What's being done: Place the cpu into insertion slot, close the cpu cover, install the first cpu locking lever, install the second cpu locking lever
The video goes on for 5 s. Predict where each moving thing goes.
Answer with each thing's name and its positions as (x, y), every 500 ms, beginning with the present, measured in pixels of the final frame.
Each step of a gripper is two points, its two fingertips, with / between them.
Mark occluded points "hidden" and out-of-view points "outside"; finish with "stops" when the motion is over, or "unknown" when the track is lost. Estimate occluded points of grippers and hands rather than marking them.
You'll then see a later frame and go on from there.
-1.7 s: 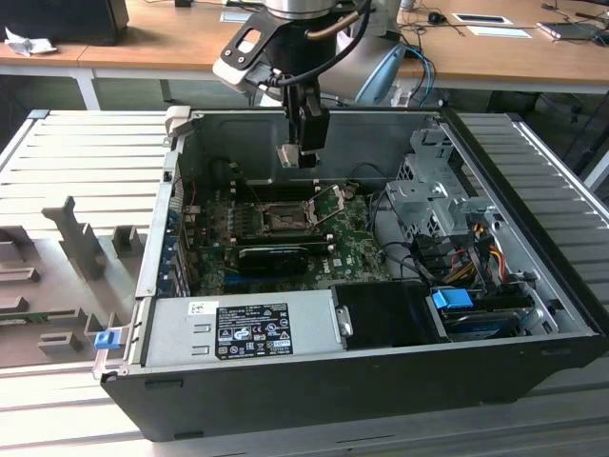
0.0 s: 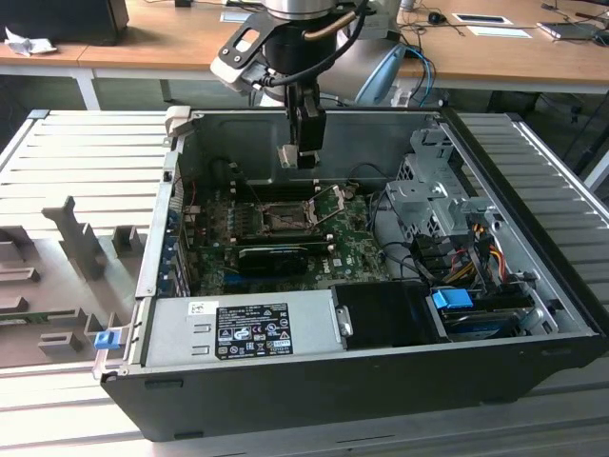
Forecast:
silver cpu chip: (297, 156) (297, 158) (297, 160) (296, 162) (296, 163) (296, 164) (296, 165) stops
gripper: (309, 177)/(302, 156) (308, 178)/(302, 157) (308, 181)/(302, 160) (308, 183)/(302, 162) (308, 184)/(302, 163) (308, 185)/(302, 164) (308, 186)/(302, 165) stops

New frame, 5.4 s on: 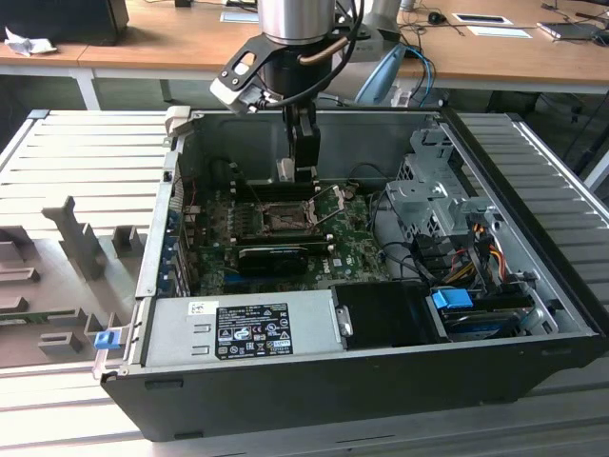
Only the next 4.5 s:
silver cpu chip: (295, 170) (295, 172) (295, 174) (296, 176) (296, 178) (295, 183) (295, 187) (295, 189) (294, 192) (292, 194)
gripper: (306, 191)/(301, 170) (306, 193)/(300, 172) (307, 196)/(301, 175) (307, 197)/(301, 176) (307, 199)/(302, 178) (306, 204)/(301, 183) (306, 208)/(301, 187) (306, 210)/(301, 189) (306, 211)/(301, 190) (302, 215)/(297, 194)

